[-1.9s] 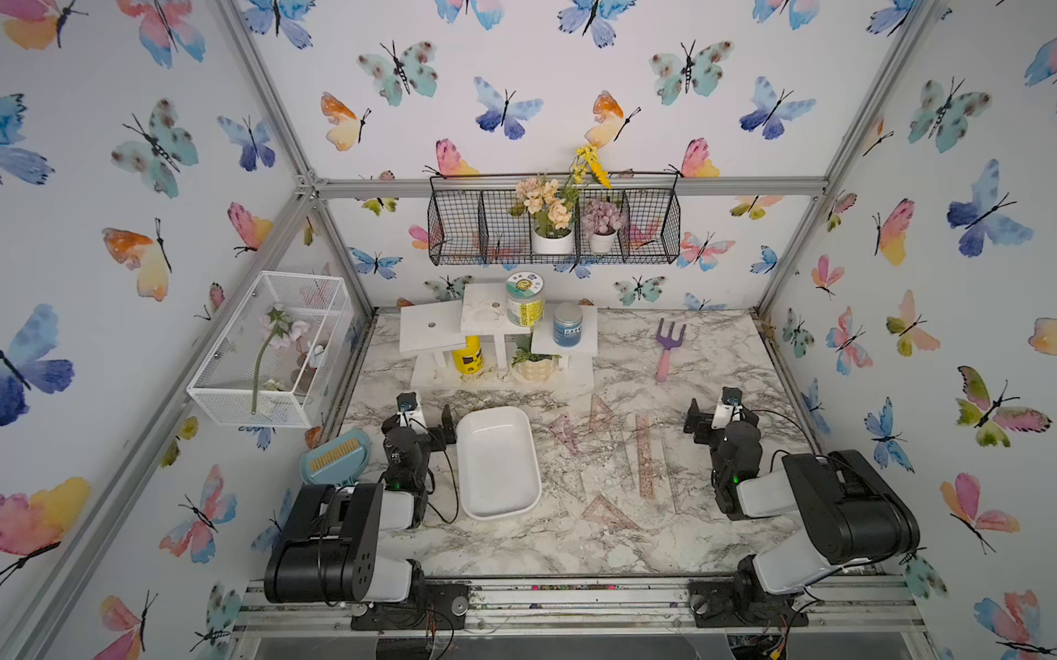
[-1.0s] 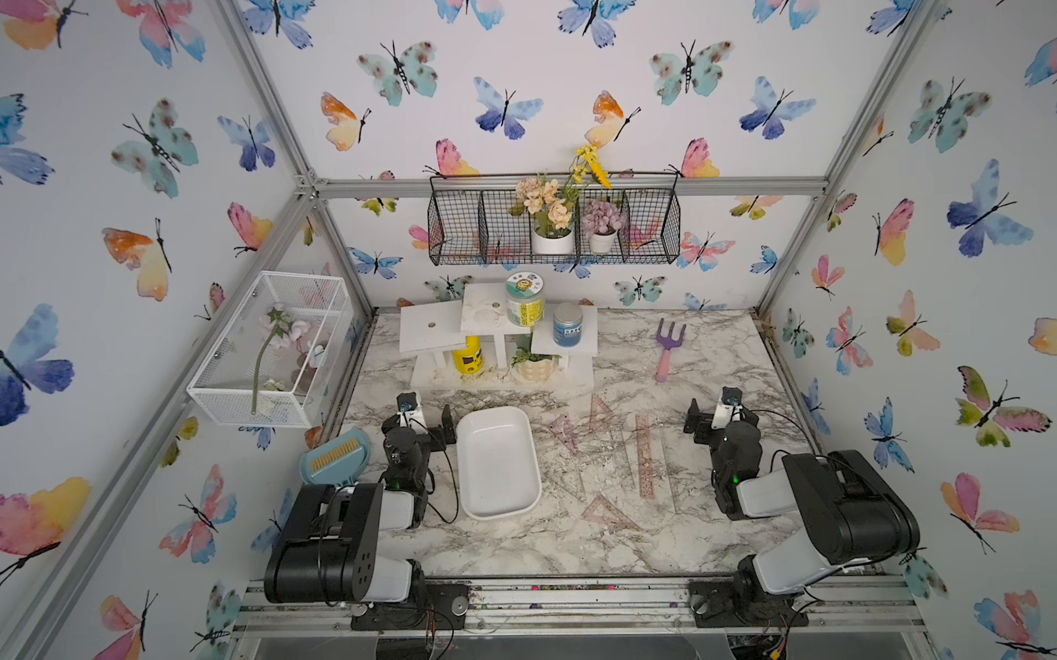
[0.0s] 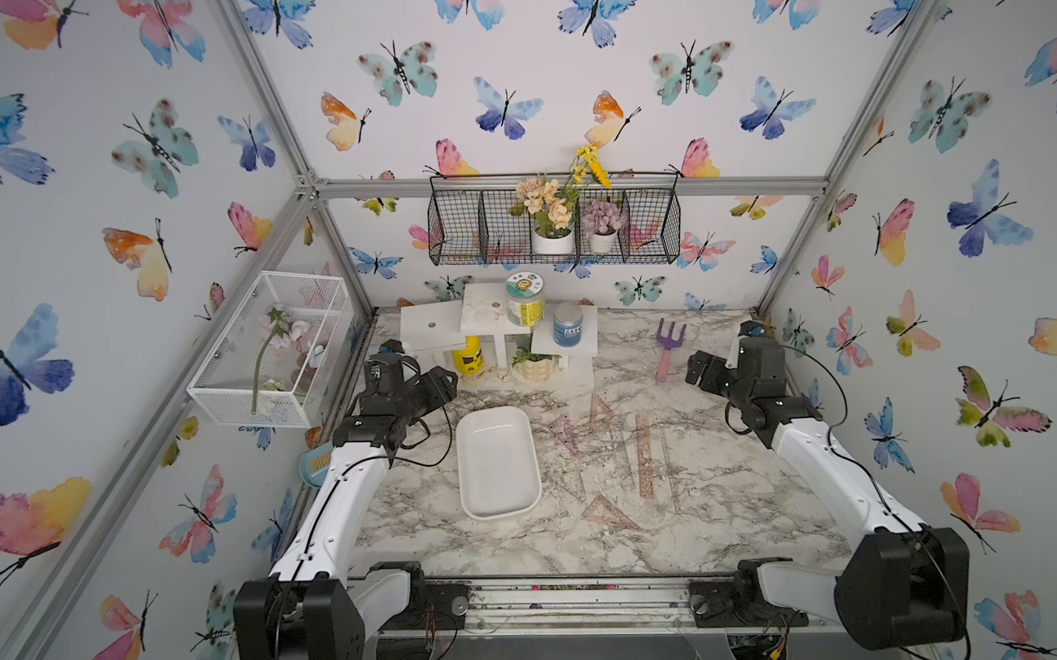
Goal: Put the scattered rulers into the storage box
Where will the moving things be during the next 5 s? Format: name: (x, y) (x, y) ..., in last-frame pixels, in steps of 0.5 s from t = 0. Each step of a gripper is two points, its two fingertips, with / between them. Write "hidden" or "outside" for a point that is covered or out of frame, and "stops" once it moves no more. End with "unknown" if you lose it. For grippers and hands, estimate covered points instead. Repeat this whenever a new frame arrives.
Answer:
clear straight ruler: (671, 470) (671, 470) (671, 470) (671, 470) (671, 470) (672, 468) (663, 420) (632, 380) (593, 369) (566, 371) (551, 374)
left gripper: (457, 375)/(426, 366) (490, 419)/(469, 413) (535, 452)/(522, 449) (543, 452)/(532, 450) (552, 452)/(543, 450) (554, 452)/(546, 450) (551, 432)/(544, 434) (546, 408)/(540, 413) (552, 395)/(547, 400) (540, 380)/(538, 386) (539, 380)/(538, 387)
right gripper: (692, 356)/(720, 360) (672, 412)/(689, 404) (652, 446)/(666, 440) (657, 463)/(670, 459) (662, 480)/(674, 479) (667, 486)/(675, 486) (658, 444)/(662, 445) (625, 404)/(627, 406) (588, 398)/(590, 400) (563, 399)/(563, 401) (549, 403)/(549, 405)

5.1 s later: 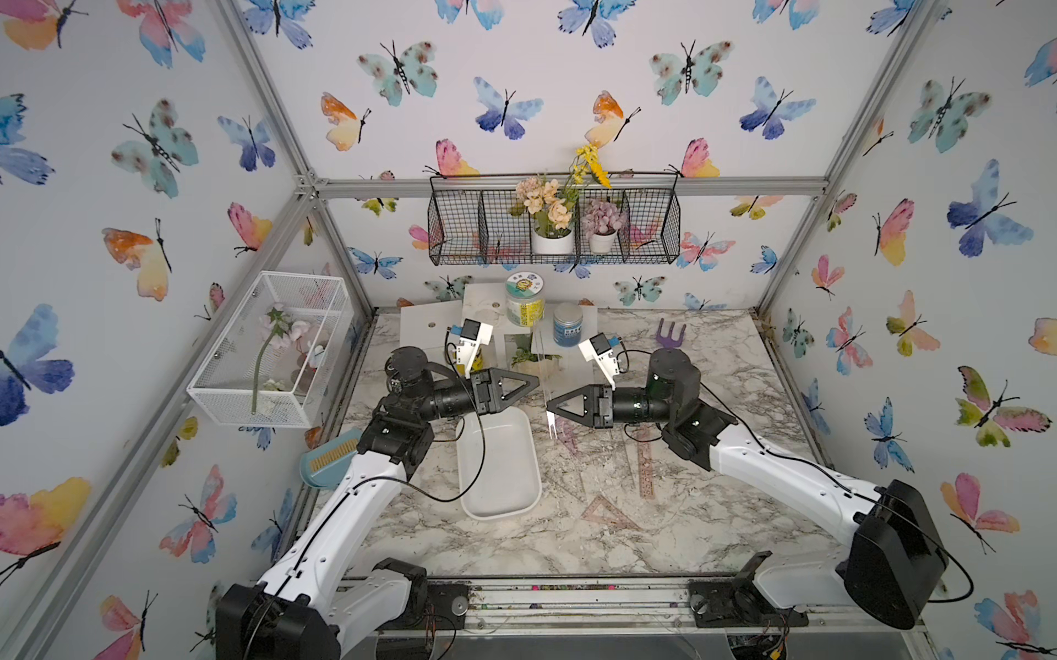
clear straight ruler: (548, 375) (541, 376) (536, 376) (535, 377) (534, 387) (519, 418) (503, 449) (500, 474) (504, 482) stops
left gripper: (540, 381)/(538, 388) (539, 381)/(537, 387) (538, 382)/(537, 386) (538, 384)/(538, 386) (536, 395)/(535, 396) (522, 422)/(520, 422) (508, 448)/(505, 449) (504, 465)/(500, 465) (507, 479)/(499, 479) (514, 450)/(502, 452) (523, 412)/(513, 416)
right gripper: (547, 404)/(547, 406) (541, 407)/(542, 409) (537, 409)/(538, 411) (536, 409)/(538, 411) (538, 407)/(542, 412) (552, 407)/(557, 412) (565, 406)/(573, 411) (570, 409)/(578, 414) (575, 419)/(583, 424) (576, 419)/(585, 424) (600, 424)/(613, 427)

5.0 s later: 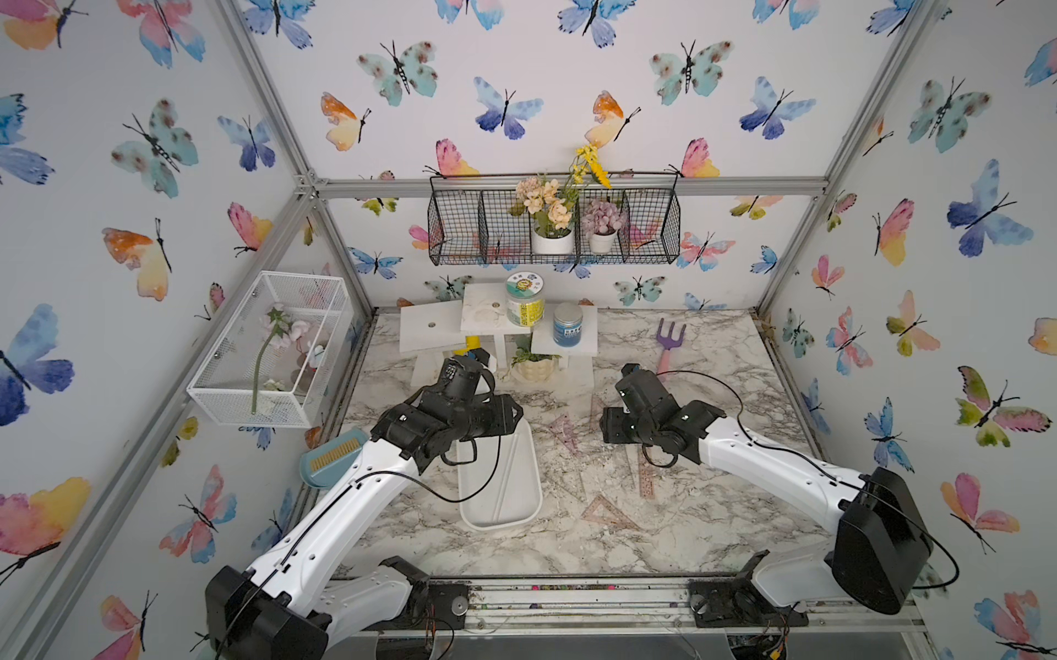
left gripper: (524, 409)/(514, 414) (557, 434)/(548, 437) (567, 445)/(559, 446) (577, 448)/(569, 450) stops
right gripper: (601, 424)/(614, 427) (614, 441)/(633, 442) (628, 449)/(648, 449) stops

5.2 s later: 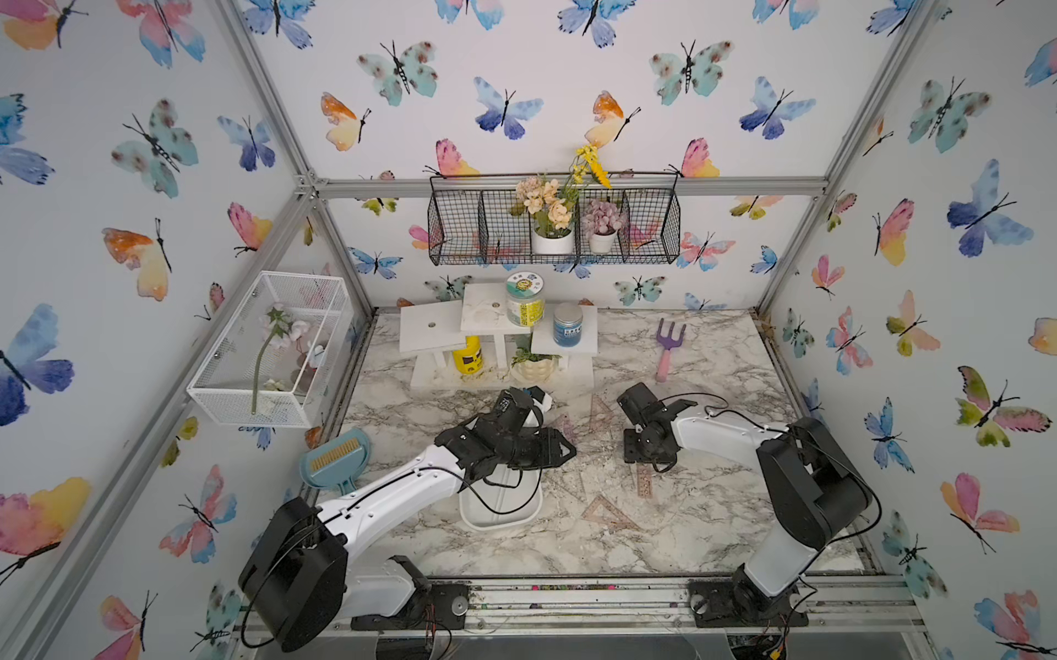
pink straight ruler: (642, 454) (642, 454) (642, 454) (643, 454) (644, 452) (642, 451) (642, 449) (639, 431) (617, 398) (591, 378) (583, 370)
left gripper: (576, 450)/(570, 452) (576, 452)/(570, 454) (576, 452)/(570, 454) (576, 454)/(570, 455) (576, 454)/(570, 455) (576, 454)/(570, 455) (576, 454)/(570, 455) (575, 445)/(568, 447) (568, 420)/(560, 424) (560, 398)/(554, 403) (562, 383)/(557, 388)
right gripper: (631, 457)/(651, 457) (633, 457)/(651, 457) (633, 457)/(651, 457) (633, 457)/(650, 457) (636, 457)/(647, 457) (637, 456)/(644, 456) (639, 453)/(644, 453) (635, 435)/(640, 436) (613, 403)/(617, 405) (587, 387)/(590, 388) (577, 381)/(579, 383)

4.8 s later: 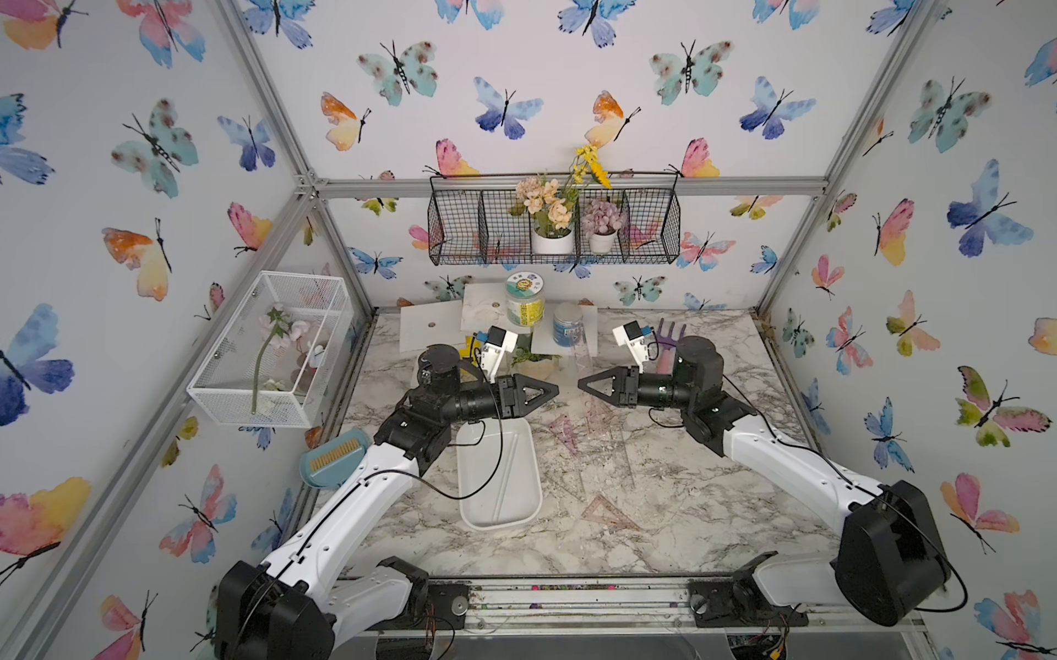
pink straight ruler: (583, 371) (583, 368) (585, 368) (584, 368) (581, 371) (578, 373) (557, 398) (525, 436) (499, 468) (501, 473) (502, 479)
left gripper: (560, 389)/(555, 394) (565, 373)/(560, 380) (572, 364)/(569, 370) (584, 366)/(583, 370) (579, 369)/(578, 372) (574, 372)/(573, 374) (555, 395)/(554, 396) (526, 431)/(524, 433) (503, 457)/(499, 459) (501, 443)/(494, 446) (499, 429)/(489, 432)
right gripper: (578, 383)/(580, 384) (576, 380)/(578, 381) (578, 380)/(580, 381) (578, 379)/(580, 381) (584, 377)/(585, 381) (589, 375)/(591, 381) (591, 377)/(594, 384) (591, 381)/(595, 388) (592, 386)/(597, 393) (596, 396)/(603, 402) (600, 406)/(608, 411)

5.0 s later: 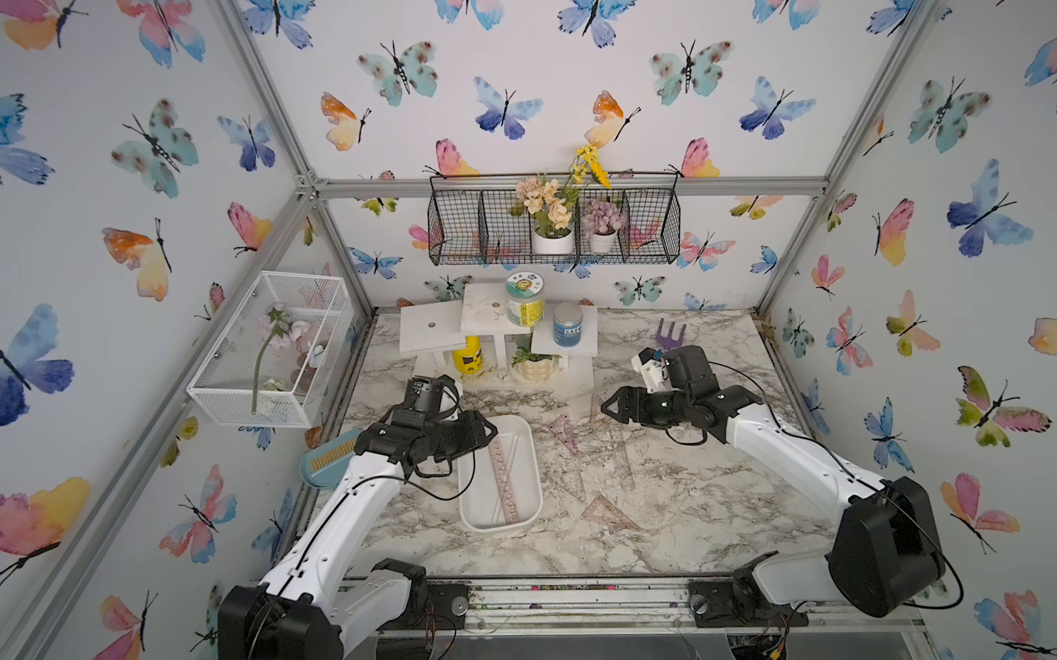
left gripper: (499, 429)/(489, 432) (517, 415)/(507, 418) (553, 434)/(545, 437) (568, 442)/(560, 444) (568, 445)/(560, 446) stops
right gripper: (600, 406)/(608, 411) (606, 424)/(617, 426) (603, 449)/(615, 448) (604, 463)/(617, 461) (613, 471)/(627, 469) (618, 480)/(633, 479) stops

